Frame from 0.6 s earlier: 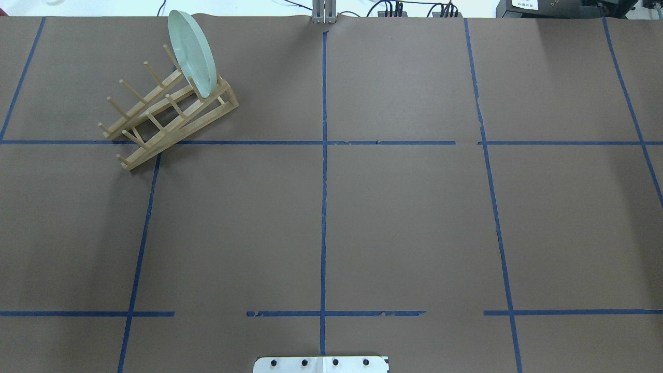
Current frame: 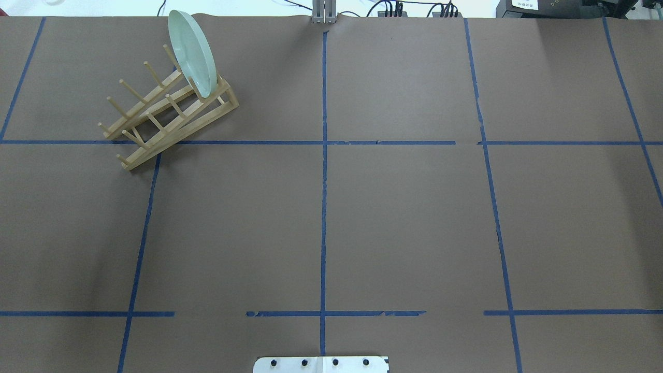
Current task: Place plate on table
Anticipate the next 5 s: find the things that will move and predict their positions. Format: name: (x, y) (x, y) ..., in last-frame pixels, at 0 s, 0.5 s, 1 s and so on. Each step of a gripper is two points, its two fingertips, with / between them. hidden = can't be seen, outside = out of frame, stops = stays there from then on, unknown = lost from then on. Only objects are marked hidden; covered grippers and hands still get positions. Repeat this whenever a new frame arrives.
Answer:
pale green plate: (193, 54) (193, 54) (193, 54) (193, 54) (193, 54) (193, 54) (193, 54) (192, 52) (191, 48) (189, 24) (192, 27)
robot's left gripper: outside outside outside outside/(19, 40) (88, 23)/outside (155, 22)/outside (179, 30)/outside (182, 29)/outside (192, 12)/(194, 8) outside outside

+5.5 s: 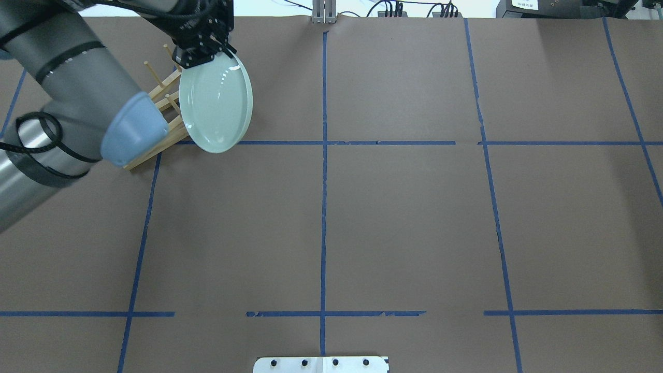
pale green plate: (215, 102) (232, 193) (234, 221) stops
robot's left gripper: (230, 54)/(231, 52) (256, 164)/(257, 163) (264, 194)/(265, 193) (260, 197)/(263, 195) (236, 157)/(272, 143) (120, 43)/(170, 35) outside outside outside outside outside

